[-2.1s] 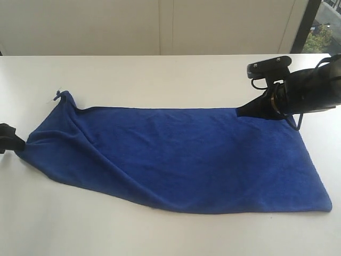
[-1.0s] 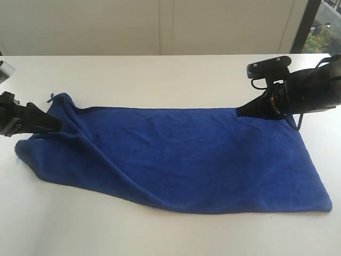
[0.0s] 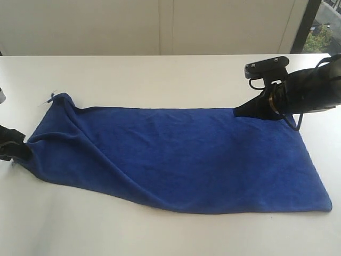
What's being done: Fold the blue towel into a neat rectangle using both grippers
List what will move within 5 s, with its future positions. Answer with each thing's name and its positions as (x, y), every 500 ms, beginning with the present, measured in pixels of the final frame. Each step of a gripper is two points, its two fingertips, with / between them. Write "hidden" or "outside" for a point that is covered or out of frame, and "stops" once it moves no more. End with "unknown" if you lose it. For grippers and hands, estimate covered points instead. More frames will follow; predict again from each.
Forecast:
robot's left gripper: (9, 159)/(31, 155) (15, 164)/(35, 159) outside/(19, 169) (7, 123)/(23, 119) (51, 92)/(52, 91) (56, 108)/(57, 108) (59, 108)/(60, 107) (60, 108)/(61, 108) (67, 102)/(68, 101) (59, 110)/(60, 110) (54, 119)/(56, 119)
robot's right gripper: (259, 110)/(261, 110) (258, 110)/(260, 110) (258, 110)/(260, 110) (263, 110)/(264, 110) (254, 97)/(254, 97) (244, 98)/(244, 98) (213, 86)/(213, 86) (339, 90)/(339, 90) (279, 107)/(279, 107) (272, 113)/(272, 113) (278, 112)/(278, 112)

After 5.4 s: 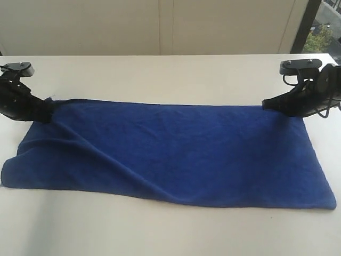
blue towel: (175, 153) (174, 153) (174, 153) (174, 153) (174, 153) (174, 153) (173, 152) (171, 151) (170, 151) (169, 150) (167, 147)
robot's left gripper: (49, 121)/(50, 121) (46, 106)/(48, 106) (47, 108)/(49, 108) (50, 103)/(51, 103) (47, 101)/(49, 101) (54, 99)/(55, 98) (52, 105)/(54, 105) (50, 104)/(52, 103) (54, 95)/(55, 94) (54, 108)/(55, 108) (53, 107)/(54, 107)
robot's right gripper: (285, 113)/(285, 113) (285, 113)/(285, 113) (285, 113)/(285, 113) (285, 112)/(285, 112) (285, 112)/(285, 112) (285, 112)/(285, 112) (285, 112)/(285, 112) (285, 104)/(286, 104) (288, 106)/(288, 106) (285, 111)/(285, 111) (283, 108)/(283, 108)

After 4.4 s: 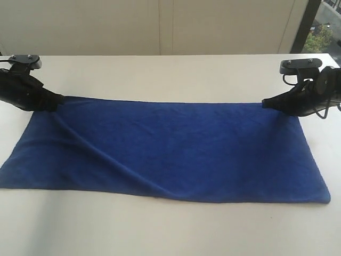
blue towel: (169, 150) (167, 147) (166, 146) (166, 146) (166, 146) (166, 146) (166, 146) (166, 146) (163, 147) stops
robot's left gripper: (54, 108)/(56, 108) (53, 107)/(54, 107) (53, 107)/(54, 107) (46, 81)/(48, 81) (42, 114)/(44, 114) (46, 142)/(48, 142) (50, 151)/(51, 152) (42, 167)/(43, 167) (28, 180)/(30, 180) (24, 153)/(26, 153) outside
robot's right gripper: (285, 111)/(285, 111) (283, 108)/(283, 108) (283, 105)/(283, 105) (297, 89)/(297, 89) (286, 125)/(286, 125) (283, 123)/(283, 123) (282, 128)/(282, 128) (282, 126)/(282, 126) (282, 123)/(282, 123) (285, 113)/(285, 113) (294, 105)/(294, 105)

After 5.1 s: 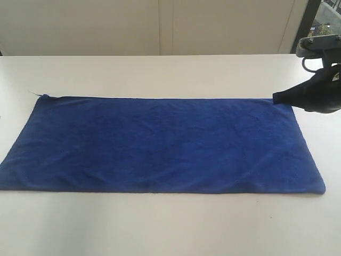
blue towel: (163, 147) (163, 147) (163, 147) (163, 147) (163, 147) (163, 147) (163, 147) (186, 144) (191, 142) (184, 141) (165, 141)
robot's right gripper: (298, 102)/(298, 102) (306, 102)/(306, 102) (294, 130)/(294, 130) (295, 134)/(318, 136) (287, 135)/(309, 137) (291, 137)/(302, 138) (296, 137)/(297, 138) (320, 128)/(320, 128) outside (218, 66)/(218, 66) (101, 106)/(102, 105)

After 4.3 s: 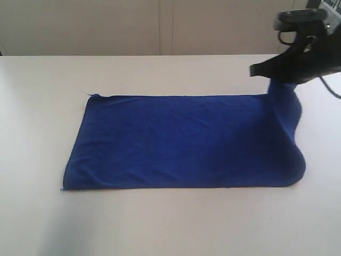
blue towel: (190, 141) (172, 141) (153, 140) (136, 140) (135, 141) (134, 142) (134, 142) (138, 140) (160, 135) (177, 144) (180, 154)
robot's right gripper: (272, 76)/(272, 76) (116, 86)/(117, 85) (85, 117)/(85, 116) (74, 78)/(75, 77) (80, 123)/(83, 121) (78, 103)/(98, 94) (168, 92)/(168, 92) (184, 99)/(184, 99) (224, 108)/(224, 108) (248, 140)/(248, 140) (252, 161)/(253, 161)

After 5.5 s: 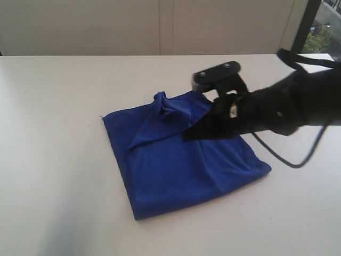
blue towel: (180, 154) (180, 154) (180, 153) (181, 149) (181, 148) (180, 147) (177, 145) stops
robot's right gripper: (206, 128)/(206, 128) (134, 118)/(134, 118) (115, 123)/(115, 123) (130, 106)/(130, 106) (130, 100)/(130, 100) (118, 111)/(118, 111) (120, 105)/(120, 105) (129, 99)/(129, 99) (116, 101)/(116, 101) (127, 97)/(127, 97) (127, 104)/(127, 104)

